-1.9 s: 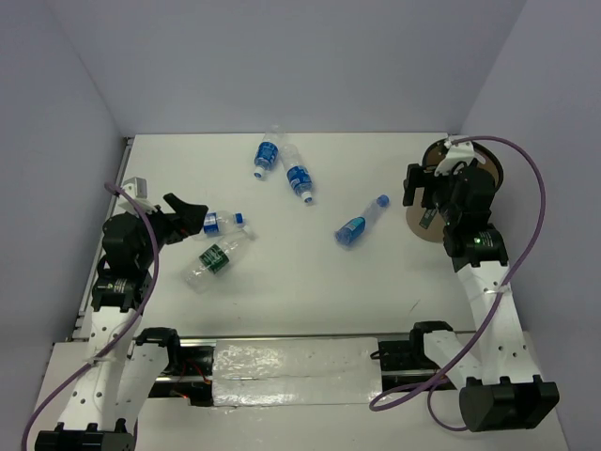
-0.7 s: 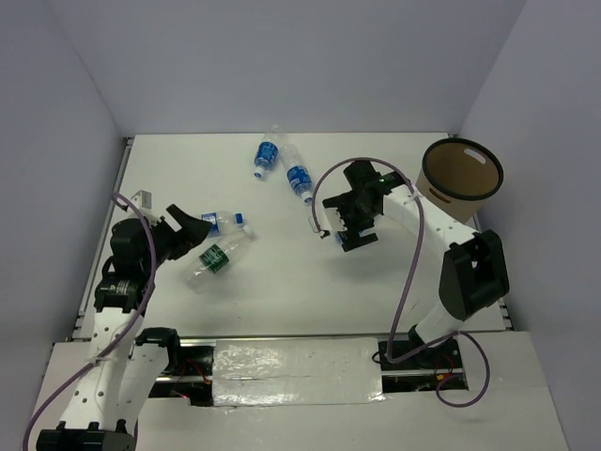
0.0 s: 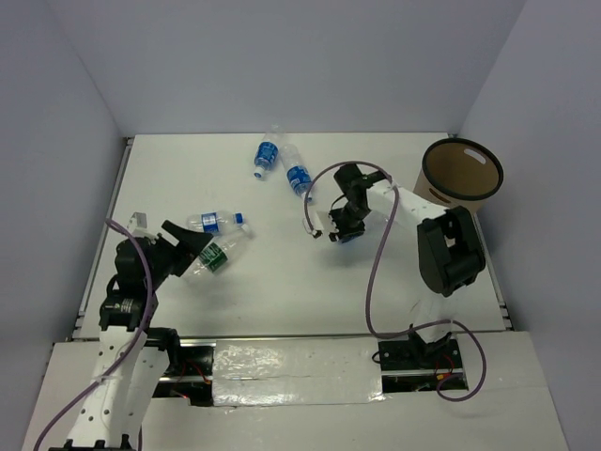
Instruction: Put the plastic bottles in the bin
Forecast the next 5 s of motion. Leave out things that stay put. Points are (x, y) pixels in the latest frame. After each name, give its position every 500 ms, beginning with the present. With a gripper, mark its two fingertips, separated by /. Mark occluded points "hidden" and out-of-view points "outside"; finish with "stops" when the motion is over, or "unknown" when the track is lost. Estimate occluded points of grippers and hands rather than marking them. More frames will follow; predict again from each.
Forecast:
blue-tinted bottle with blue cap: (361, 224) (368, 156) (458, 135) (443, 177) hidden hidden hidden (450, 177) stops
clear bottle with green label: (216, 256) (216, 256) (216, 256) (217, 256) (216, 256) (215, 264) (225, 270) (262, 250) (294, 248) (303, 248) (315, 235)
robot's left gripper: (196, 250)/(210, 234) (193, 259)/(200, 235) (194, 261)/(200, 236) (197, 263)/(207, 240) (206, 244)/(230, 230) (218, 238)/(244, 242) (220, 254)/(241, 261) (262, 231)/(280, 233) (301, 228)/(312, 233) (306, 227)/(317, 233) (297, 216)/(314, 222)
robot's right gripper: (345, 239)/(341, 232) (351, 147)/(355, 136) (453, 109)/(463, 104) (445, 141)/(474, 133) (390, 176)/(409, 145) (364, 230)/(373, 201) (365, 230)/(374, 201) (344, 241)/(352, 219) (303, 201)/(323, 194) (297, 197)/(307, 196) (306, 186)/(314, 182)

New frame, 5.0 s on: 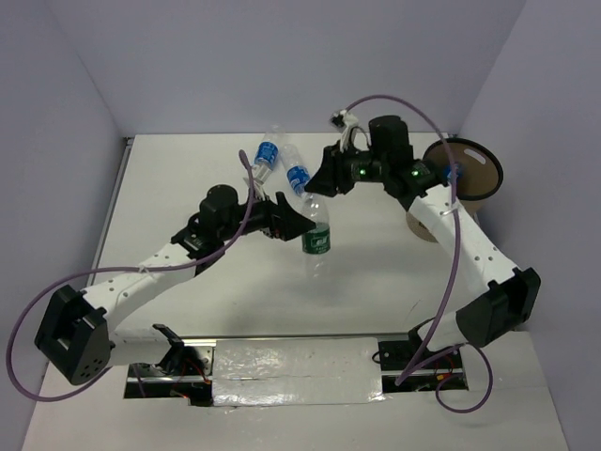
clear bottle with green label: (316, 235) (424, 133) (452, 155) (453, 166) (443, 169) hidden hidden (435, 163) (436, 163) (436, 163) hidden
small clear bottle with blue cap: hidden (216, 225) (216, 225) (216, 225) (215, 223) (218, 218) (256, 212) (296, 207) (298, 208) (300, 208) (374, 145)
robot's left gripper: (297, 216)/(314, 222) (229, 194)/(251, 188) (210, 212)/(227, 197) (207, 226)/(222, 206) (207, 246)/(214, 217) (216, 232)/(221, 209) (243, 199)/(251, 186) (304, 207)/(307, 216) (308, 209)/(312, 220) (308, 205)/(313, 220) (294, 198)/(303, 212)
robot's right gripper: (307, 186)/(314, 181) (425, 88)/(441, 80) (468, 110)/(485, 106) (444, 121)/(484, 118) (417, 133)/(452, 118) (385, 171)/(411, 154) (346, 199)/(362, 177) (298, 172)/(321, 163) (285, 192)/(304, 183) (288, 198)/(299, 189) (362, 134)/(382, 123)

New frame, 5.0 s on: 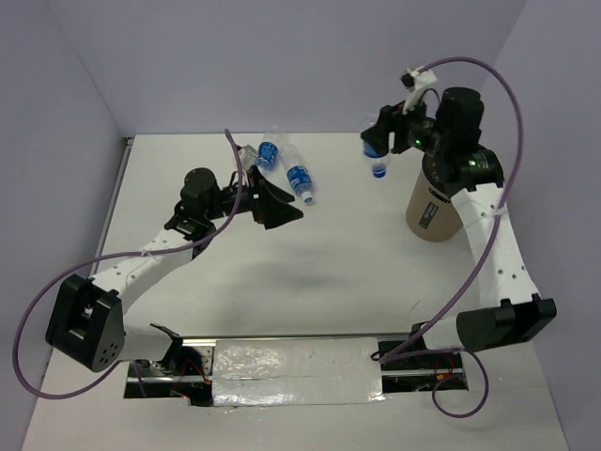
small clear bottle with blue cap: (375, 145) (474, 163) (470, 179) (467, 186) stops
blue-label bottle with white cap: (297, 174) (297, 174) (297, 174) (297, 174) (297, 174) (297, 174) (297, 174) (293, 174) (314, 186) (312, 202) (301, 192)
robot's left gripper: (294, 198)/(302, 212) (267, 193)/(282, 202) (243, 187)/(255, 187) (242, 183)/(256, 181) (231, 195)/(248, 190) (207, 209)/(229, 203) (205, 217)/(226, 209) (219, 228)/(235, 218) (262, 231)/(279, 223) (294, 198)/(306, 193) (306, 203)/(316, 198)
robot's right gripper: (362, 134)/(382, 123) (466, 125)/(498, 125) (460, 142)/(493, 143) (429, 152)/(467, 140) (301, 193)/(322, 171) (282, 165)/(307, 152) (287, 188)/(310, 177) (289, 195)/(305, 188) (312, 212)/(328, 206) (316, 236)/(325, 223) (306, 225)/(317, 210)

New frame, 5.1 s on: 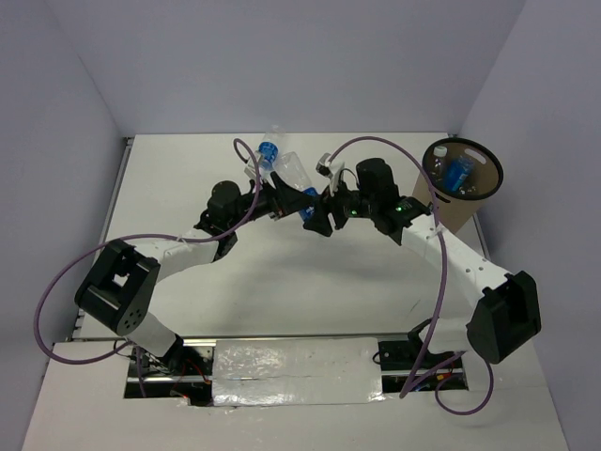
blue-label bottle with white cap: (300, 190) (297, 194) (290, 201) (286, 217) (290, 221) (308, 209) (413, 139) (463, 122) (454, 154) (455, 169) hidden
robot's left gripper: (307, 202)/(316, 198) (308, 201)/(315, 199) (295, 209)/(306, 213) (292, 221)/(303, 227) (295, 225)/(306, 231) (286, 219)/(303, 226) (248, 199)/(269, 204) (241, 206)/(261, 208) (240, 203)/(259, 204) (231, 192)/(251, 187) (243, 155)/(265, 151)
robot's right gripper: (304, 224)/(315, 209) (299, 230)/(314, 209) (316, 222)/(329, 195) (280, 194)/(299, 184) (271, 193)/(285, 185) (287, 179)/(301, 171) (405, 90)/(434, 85) (470, 77)/(504, 77) (453, 120)/(482, 120) (442, 130)/(482, 130) (373, 176)/(397, 152)

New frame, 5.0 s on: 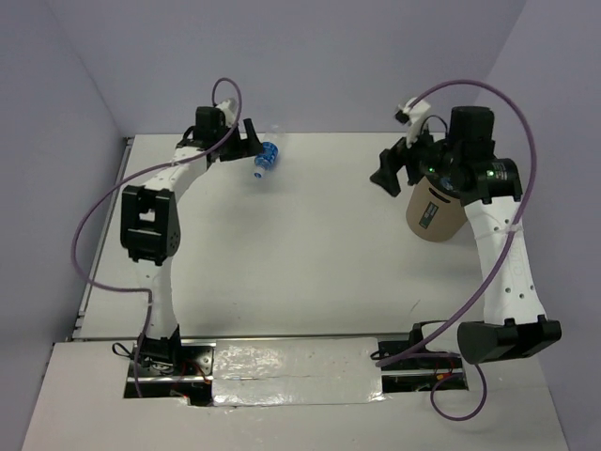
blue-label bottle with white cap: (268, 152) (269, 152) (270, 159) (295, 172) (292, 182) (298, 179) (409, 119) (471, 154) (470, 170) (471, 179) (466, 184)
robot's left gripper: (243, 155)/(265, 151) (257, 165)/(279, 167) (258, 176)/(271, 176) (285, 201)/(294, 205) (288, 211)/(297, 215) (287, 206)/(303, 214) (265, 190)/(283, 199) (262, 205)/(280, 211) (259, 204)/(277, 211) (258, 205)/(276, 212) (251, 200)/(271, 206)
robot's right gripper: (373, 176)/(396, 152) (361, 201)/(379, 178) (353, 197)/(372, 180) (305, 174)/(327, 173) (292, 160)/(304, 163) (301, 154)/(313, 151) (413, 101)/(438, 90) (470, 129)/(499, 121) (457, 149)/(484, 141) (446, 145)/(485, 134) (388, 173)/(422, 161)

